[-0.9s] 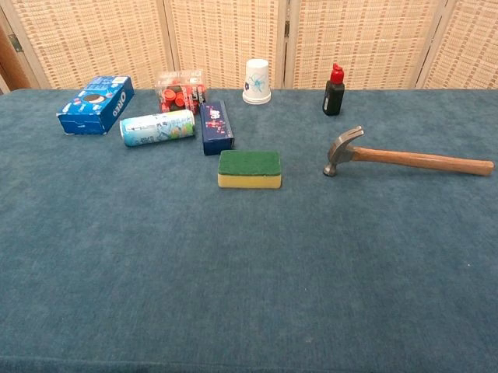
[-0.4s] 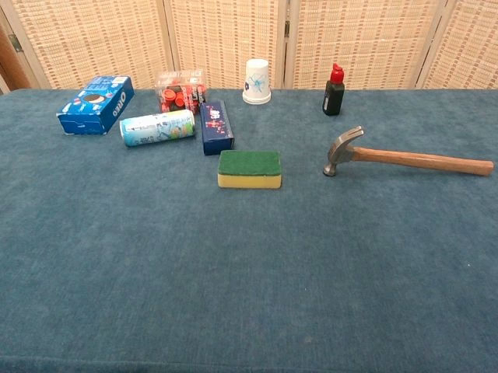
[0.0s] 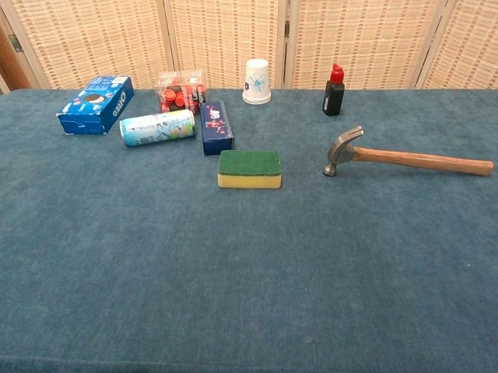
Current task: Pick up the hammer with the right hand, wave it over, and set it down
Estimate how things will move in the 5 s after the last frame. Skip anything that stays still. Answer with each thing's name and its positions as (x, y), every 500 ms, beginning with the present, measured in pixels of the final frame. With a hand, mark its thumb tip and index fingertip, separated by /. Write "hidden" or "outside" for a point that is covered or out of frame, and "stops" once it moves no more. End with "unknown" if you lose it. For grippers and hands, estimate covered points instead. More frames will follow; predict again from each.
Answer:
claw hammer with wooden handle: (405, 156) (405, 156) (405, 156) (405, 156) (405, 156) (405, 156) (405, 156) (405, 156) (409, 144) (417, 122) (398, 116)
five-fingered robot hand: outside (424, 156)/(395, 113) (399, 162)/(378, 130) (383, 168)/(365, 146) (376, 165)/(364, 152) (376, 165)/(365, 157) (376, 161)/(365, 166) (377, 159)/(366, 170) (378, 146)/(368, 155) (388, 124)/(376, 134) (367, 118)/(355, 129)

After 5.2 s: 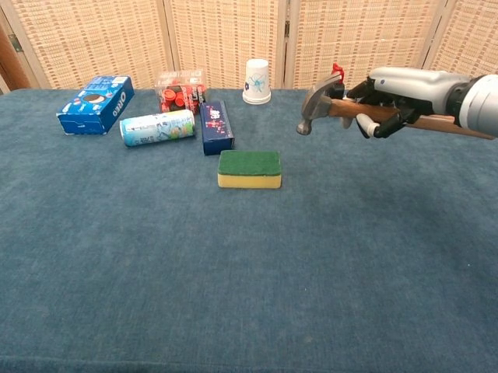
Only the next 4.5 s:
claw hammer with wooden handle: (391, 113) (341, 128) (322, 140) (337, 120) (326, 141) (356, 109) (406, 120) (408, 161) (413, 193) (413, 193)
five-fingered robot hand: (359, 116)/(346, 127) (312, 131)/(303, 141) (294, 145)/(287, 155) (305, 124)/(296, 135) (300, 146)/(293, 156) (322, 110)/(312, 121) (376, 122)/(365, 132) (385, 144)/(370, 108) (399, 139)/(381, 69) outside

